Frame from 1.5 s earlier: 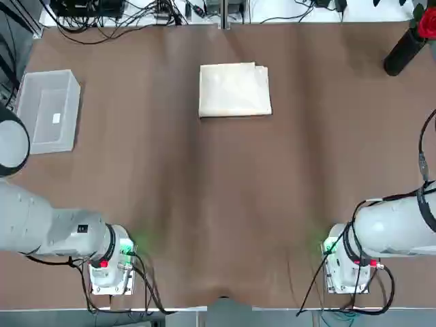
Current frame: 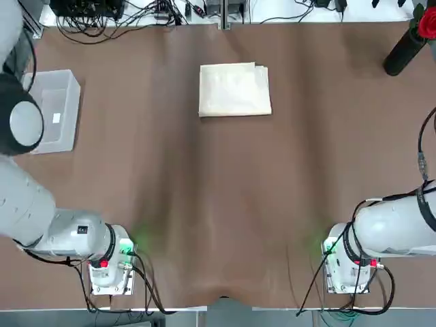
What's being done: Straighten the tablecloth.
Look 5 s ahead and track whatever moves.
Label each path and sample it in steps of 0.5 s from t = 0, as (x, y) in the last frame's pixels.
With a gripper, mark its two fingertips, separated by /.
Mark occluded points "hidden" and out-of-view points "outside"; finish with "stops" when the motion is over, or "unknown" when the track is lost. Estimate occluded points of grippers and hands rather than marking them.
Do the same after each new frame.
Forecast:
left gripper: outside outside (165, 55)/(182, 53) (174, 61)/(191, 58) (187, 68)/(202, 64) (194, 72)/(209, 68) (197, 74)/(209, 71) (199, 74)/(209, 72) (200, 74)/(207, 73) (202, 74)/(206, 73) (204, 77)/(207, 76)
right gripper: (374, 7)/(400, 7) (340, 15)/(360, 13) (306, 22)/(320, 20) (278, 27)/(284, 30) (260, 46)/(266, 48) (252, 59)/(257, 61) (251, 64)/(256, 66) stops

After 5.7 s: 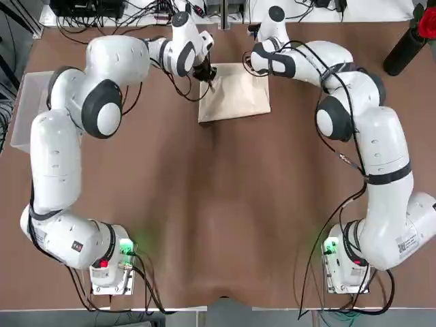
cream tablecloth: (234, 91) (234, 93) (235, 99) (237, 109) (237, 114) stops
left gripper: (209, 87)/(212, 87) (212, 104)/(214, 104) (214, 121)/(217, 120) (216, 134)/(218, 133) (211, 131)/(218, 133) (194, 104)/(212, 110) (169, 58)/(189, 65) outside outside outside outside
right gripper: (251, 67)/(255, 68) (251, 67)/(255, 68) (251, 67)/(255, 68) (251, 67)/(255, 68) (250, 65)/(255, 67) (250, 60)/(255, 63) (254, 55)/(261, 59) (265, 64)/(275, 69) (273, 74)/(286, 80) (269, 86)/(280, 92) (264, 92)/(275, 100)

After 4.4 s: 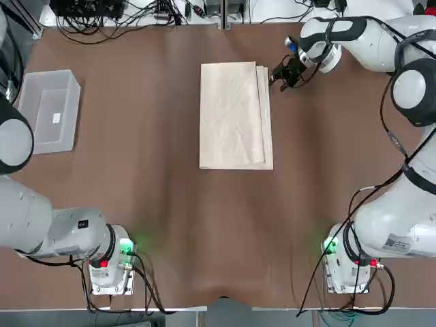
cream tablecloth: (235, 116) (235, 116) (235, 116) (235, 116) (235, 116) (236, 115) (249, 112) (266, 107) (285, 106) (307, 108) (321, 108)
right gripper: (270, 84)/(281, 91) (265, 91)/(276, 98) (260, 97)/(271, 106) (257, 101)/(269, 110) (256, 106)/(266, 113) (258, 109)/(261, 111) (272, 105)/(274, 107) (290, 100)/(291, 102) (309, 98)/(311, 100) (330, 97)/(331, 100) (344, 98)/(345, 101)

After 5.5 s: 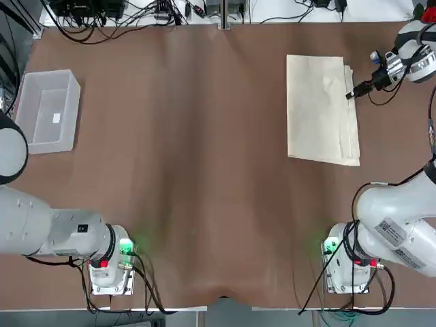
cream tablecloth: (322, 110) (322, 110) (322, 110) (322, 110) (321, 110) (321, 110) (321, 110) (320, 110) (318, 110) (299, 111) (269, 114)
right gripper: (346, 96)/(348, 99) (352, 91)/(356, 95) (346, 99)/(351, 105) (343, 102)/(349, 108) (341, 104)/(346, 108) (338, 105)/(340, 108) (331, 94)/(333, 96) (313, 77)/(315, 80) (286, 73)/(288, 75) (248, 80)/(250, 82) (202, 97)/(206, 99)

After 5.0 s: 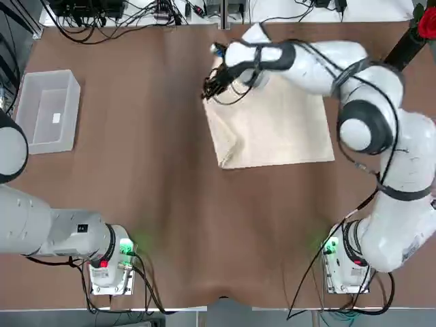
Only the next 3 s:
right gripper: (202, 97)/(206, 99) (212, 78)/(223, 82) (247, 54)/(263, 56) (301, 27)/(318, 24) (366, 9)/(389, 5) (386, 5)/(411, 1) (389, 6)/(414, 3)

